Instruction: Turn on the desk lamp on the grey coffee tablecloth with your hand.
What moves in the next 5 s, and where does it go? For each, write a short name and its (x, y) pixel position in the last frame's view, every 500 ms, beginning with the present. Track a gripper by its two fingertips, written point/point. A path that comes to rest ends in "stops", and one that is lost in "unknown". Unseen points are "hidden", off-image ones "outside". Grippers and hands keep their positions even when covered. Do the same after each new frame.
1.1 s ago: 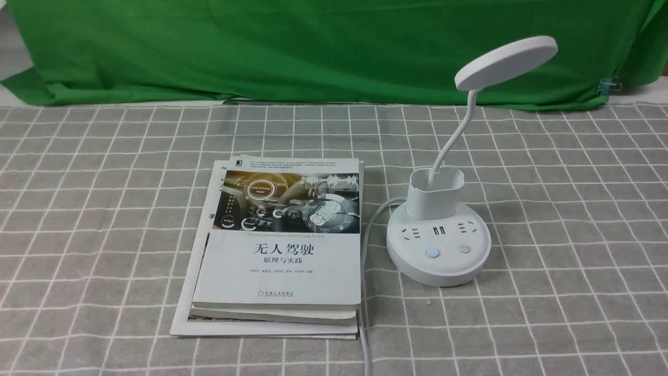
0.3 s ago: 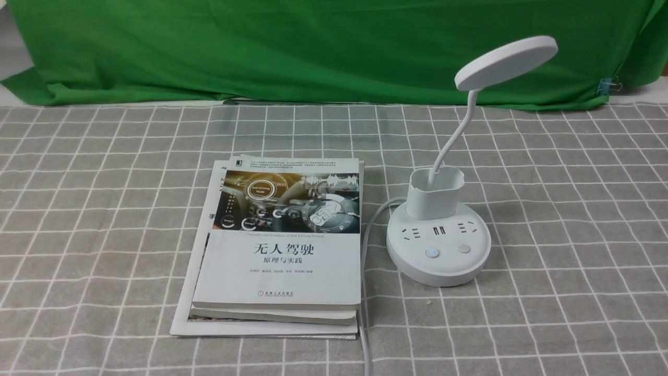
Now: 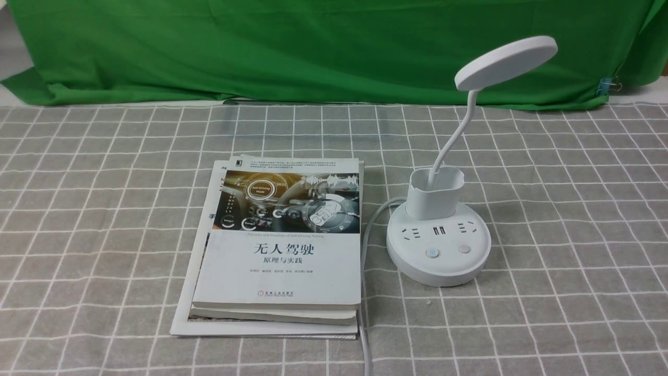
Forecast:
robot's right gripper: outside outside (649, 270)/(652, 270) (504, 239)/(506, 238) (468, 241)/(470, 240) (461, 241)/(463, 240) (471, 215)/(473, 214) (520, 242)/(522, 241) (608, 324)/(616, 321) (646, 322)/(649, 321) outside

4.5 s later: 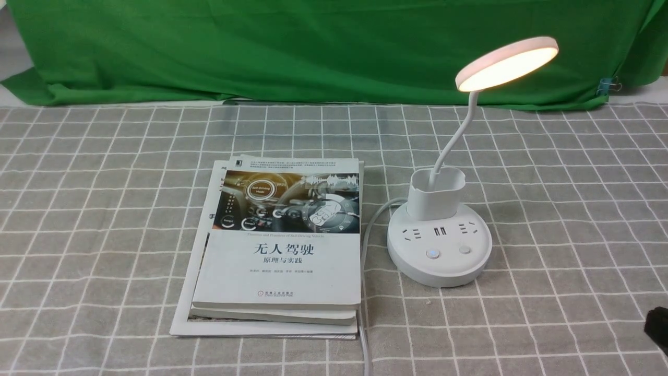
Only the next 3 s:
robot's right gripper: (654, 320)/(657, 320) outside outside outside outside stops

